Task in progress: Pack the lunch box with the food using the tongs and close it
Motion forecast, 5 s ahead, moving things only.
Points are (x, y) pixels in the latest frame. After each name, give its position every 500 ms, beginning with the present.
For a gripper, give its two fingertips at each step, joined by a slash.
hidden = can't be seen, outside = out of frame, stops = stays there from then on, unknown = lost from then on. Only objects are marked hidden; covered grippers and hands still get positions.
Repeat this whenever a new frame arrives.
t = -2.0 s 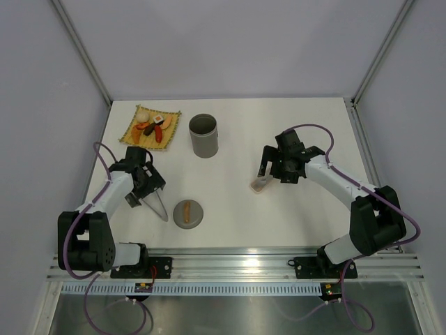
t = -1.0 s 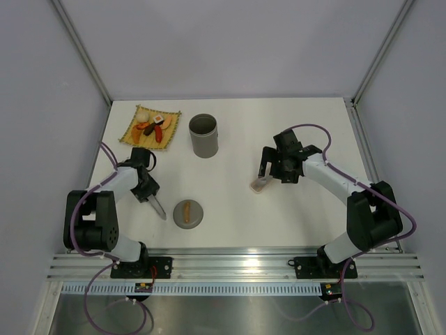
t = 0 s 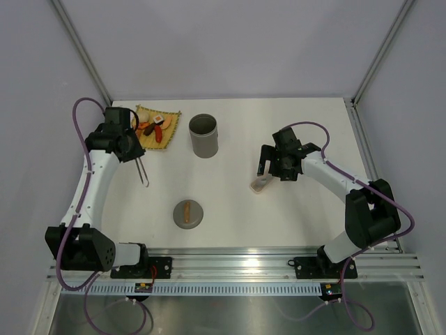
metal tongs: (139, 162) (145, 150) (149, 150) (145, 141) (147, 140) (150, 138) (152, 140) (155, 141) (157, 144) (153, 132) (163, 125)
red sausage: (158, 134) (158, 134) (158, 134) (158, 134) (158, 134) (158, 134) (158, 134) hidden hidden hidden (177, 104)
robot's left gripper: (135, 156)/(140, 154) (143, 146)/(148, 144) (147, 148)/(154, 146) (149, 149)/(156, 147) (149, 147)/(156, 144) (149, 145)/(158, 143) (151, 148)/(159, 145) (153, 145)/(162, 142) (157, 147)/(162, 146) (151, 136)/(157, 134) (160, 128)/(166, 126)

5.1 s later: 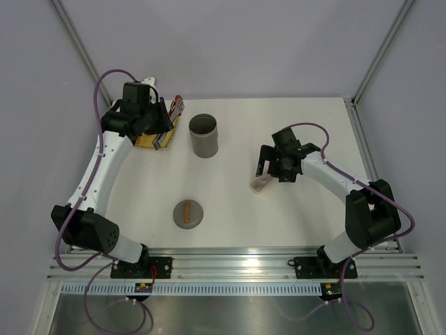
metal tongs: (168, 124) (182, 133) (188, 138) (174, 130) (146, 127) (135, 139) (136, 141) (136, 141) (137, 142) (136, 138) (135, 134)
red sausage: (177, 104) (196, 117) (203, 126) hidden hidden hidden hidden hidden hidden hidden hidden
robot's left gripper: (166, 127)/(172, 126) (183, 140)/(189, 140) (186, 143)/(195, 142) (186, 134)/(187, 134) (139, 129)/(144, 127) (131, 145)/(140, 142) (131, 150)/(141, 146) (130, 149)/(140, 145) (134, 148)/(144, 145) (136, 146)/(142, 144) (136, 139)/(142, 136)

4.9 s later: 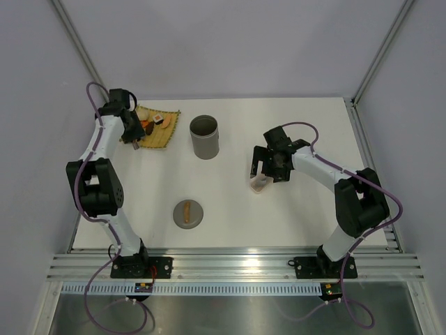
metal tongs: (133, 134) (145, 134) (157, 134) (170, 134) (182, 133) (175, 131) (161, 127) (148, 125) (146, 129) (146, 134) (145, 134)
robot's left gripper: (135, 141)/(142, 139) (140, 136)/(146, 134) (181, 139)/(188, 139) (186, 144)/(193, 143) (186, 140)/(198, 139) (168, 132)/(177, 131) (150, 134)/(159, 131) (144, 130)/(155, 126) (142, 137)/(154, 134) (143, 141)/(154, 138) (146, 142)/(152, 140)

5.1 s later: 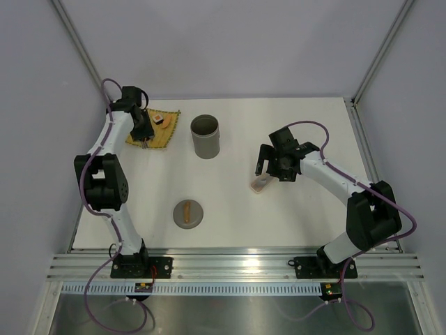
metal tongs: (145, 134) (133, 122) (139, 128) (151, 131) (158, 133) (161, 134) (164, 139) (163, 140) (157, 135) (169, 132) (186, 135)
dark brown food piece: hidden (162, 131) (162, 132) (162, 132) (162, 132) hidden hidden hidden hidden hidden (199, 114)
robot's left gripper: (144, 140)/(151, 138) (133, 124)/(138, 122) (140, 131)/(144, 130) (155, 137)/(159, 135) (158, 139)/(165, 135) (159, 135)/(168, 129) (160, 143)/(169, 137) (160, 141)/(163, 140) (153, 132)/(156, 130) (169, 129)/(173, 128) (185, 138)/(189, 138)

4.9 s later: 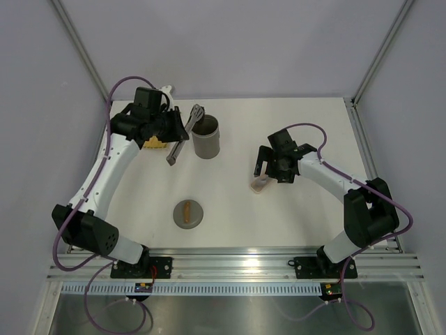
metal tongs: (185, 135) (191, 140) (188, 128) (160, 121) (153, 119) (156, 120) (157, 122) (157, 123) (156, 121) (161, 114) (184, 128)
sushi roll piece: hidden hidden hidden (158, 119) (158, 119) hidden hidden hidden hidden (167, 104) (195, 116)
robot's left gripper: (184, 137)/(188, 137) (187, 143)/(196, 142) (189, 132)/(192, 132) (155, 119)/(158, 118) (153, 122)/(158, 120) (151, 125)/(160, 121) (152, 127)/(162, 122) (152, 126)/(161, 122) (153, 126)/(158, 123) (158, 116)/(166, 114) (181, 131)/(189, 130)

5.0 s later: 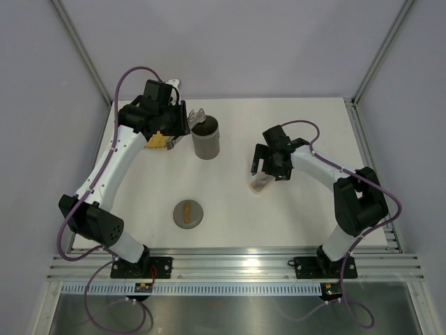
metal tongs: (185, 129) (189, 131) (190, 131) (186, 129) (174, 119) (157, 123) (157, 116) (160, 121) (162, 125) (162, 130) (159, 130)
sushi roll piece: (197, 117) (201, 120) (202, 120) (211, 133) stops
robot's left gripper: (182, 131)/(190, 131) (185, 133)/(194, 133) (185, 133)/(195, 133) (189, 133)/(191, 133) (168, 118)/(172, 117) (156, 129)/(163, 128) (153, 120)/(163, 118) (155, 125)/(167, 124) (157, 130)/(169, 129) (161, 130)/(165, 130) (158, 131)/(162, 130)

